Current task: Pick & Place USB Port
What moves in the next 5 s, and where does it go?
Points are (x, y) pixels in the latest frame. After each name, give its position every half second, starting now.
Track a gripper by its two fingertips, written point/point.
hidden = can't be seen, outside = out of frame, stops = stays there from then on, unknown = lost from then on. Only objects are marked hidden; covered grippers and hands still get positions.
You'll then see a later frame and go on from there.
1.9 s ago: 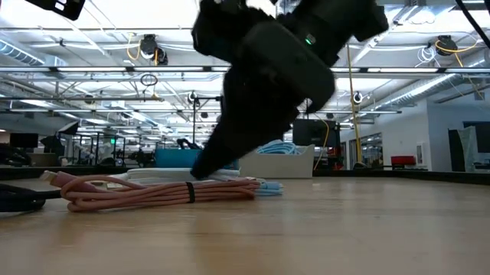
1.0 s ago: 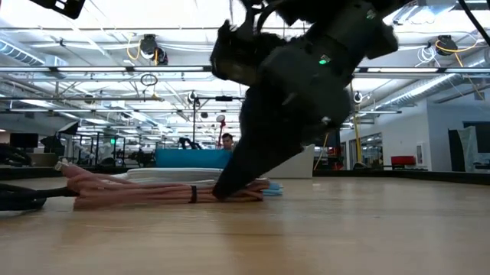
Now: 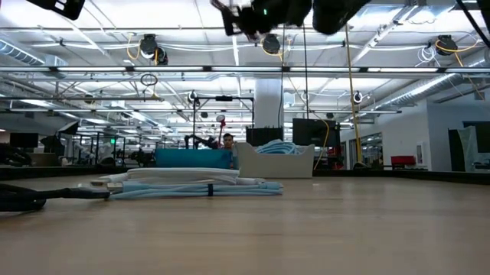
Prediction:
pink bundled USB cable: (228, 13) (227, 53) (215, 84) (203, 115) (196, 122) (192, 130) (192, 137) (191, 144) hidden hidden hidden
robot's left gripper: outside (79, 1)/outside (93, 14)/outside (98, 19)/(65, 4) (98, 22)/(65, 7) (95, 27)/(61, 11) (88, 24)/(52, 6) (86, 23)/(50, 5) (86, 23)/(50, 5) (86, 25)/(50, 8) (85, 38)/(51, 21)
robot's right gripper: (244, 22)/(244, 22) (237, 50)/(237, 50) (236, 82)/(236, 82) (216, 108)/(216, 108) (207, 105)/(207, 105) (203, 121)/(203, 121) (203, 131)/(203, 131) (205, 141)/(205, 141) (206, 142)/(208, 142) (200, 97)/(206, 96) outside

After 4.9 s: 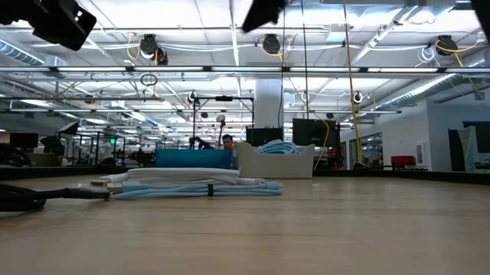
white coiled USB cable: (181, 176) (181, 176) (181, 176) (181, 176) (181, 176) (181, 176) (181, 176) (181, 176) (181, 176) (194, 178) (194, 80)
robot's left gripper: (79, 39)/(43, 20) (120, 22)/(106, 9) (164, 77)/(164, 73) (163, 151)/(155, 145) (86, 165)/(59, 158) (14, 167)/outside (4, 165)/outside (16, 166)/outside (172, 143)/(172, 141) (186, 202)/(185, 204) (186, 120)/(187, 120)
robot's right gripper: (243, 19)/(243, 20) outside outside (307, 33)/(312, 34) (306, 41)/(312, 44) (306, 41)/(312, 45) (306, 41)/(312, 45) (306, 41)/(312, 45) (305, 42)/(311, 46) (310, 61)/(316, 64) (306, 49)/(313, 54)

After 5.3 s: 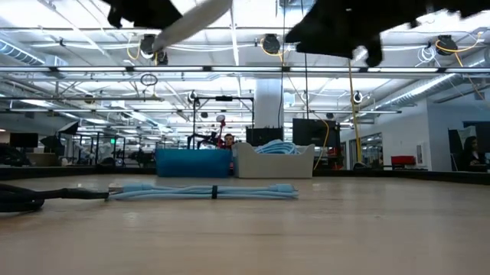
white coiled USB cable: (194, 21) (190, 26) (170, 21) (161, 17) (160, 16) (160, 15) (149, 13) (231, 36) (278, 63) (289, 60) (265, 29)
robot's left gripper: (185, 26)/(188, 25) (183, 28)/(186, 28) (160, 17)/(164, 19) (153, 8)/(157, 10) outside (149, 1)/(150, 2) outside outside outside (186, 8)/(176, 0) (202, 4)/outside
robot's right gripper: (282, 33)/(292, 43) outside/(198, 1) outside/(190, 2) outside/(190, 13) (181, 5)/(189, 29) outside/(185, 15) outside (229, 23)/(230, 26) (334, 61)/(335, 62) (295, 18)/(295, 20) outside/(272, 3)

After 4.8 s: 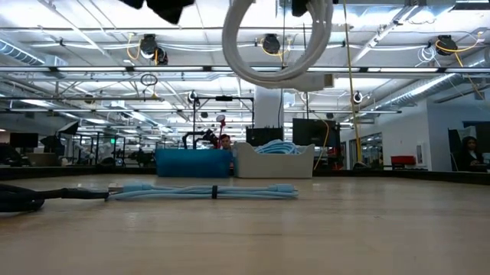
white coiled USB cable: (278, 33) (246, 23) (243, 44) (237, 8) hidden hidden hidden hidden hidden hidden hidden
robot's left gripper: outside outside (229, 28)/(214, 13) outside outside outside outside outside outside outside outside
robot's right gripper: (290, 2)/(291, 5) outside/(261, 0) (256, 17)/(257, 20) outside outside outside outside outside outside outside outside

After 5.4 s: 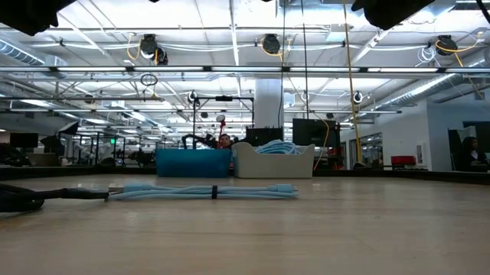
white coiled USB cable: hidden hidden hidden hidden hidden hidden hidden hidden (181, 48) (184, 48) (190, 54)
robot's left gripper: outside outside outside outside outside outside outside (174, 5)/outside (177, 4)/outside (180, 25)/outside (183, 43)/(177, 36)
robot's right gripper: outside outside outside outside outside outside outside outside (216, 32)/(220, 37) stops

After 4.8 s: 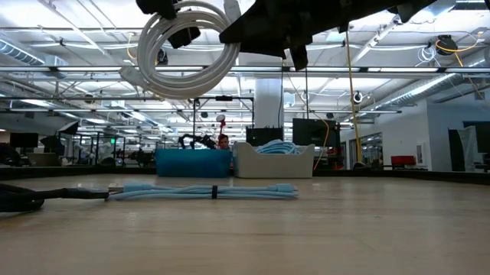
white coiled USB cable: (187, 50) (203, 58) (248, 66) (265, 99) (266, 113) (264, 128) (268, 136) (271, 140) (271, 142) (273, 145) (274, 147)
robot's left gripper: (186, 44)/(170, 20) (208, 54)/(207, 52) (248, 65)/(249, 64) (251, 104)/(251, 104) (272, 106)/(272, 106) (263, 124)/(263, 124) (269, 139)/(268, 139) (276, 137)/(277, 138) (275, 133)/(275, 137) (269, 114)/(271, 124) outside
robot's right gripper: (218, 33)/(222, 38) (216, 5)/(226, 25) outside (287, 2)/(293, 23) (285, 39)/(294, 54) (286, 41)/(294, 55) (286, 43)/(294, 57) (285, 43)/(294, 57) (286, 44)/(294, 57) (290, 53)/(299, 66) (285, 54)/(293, 70)

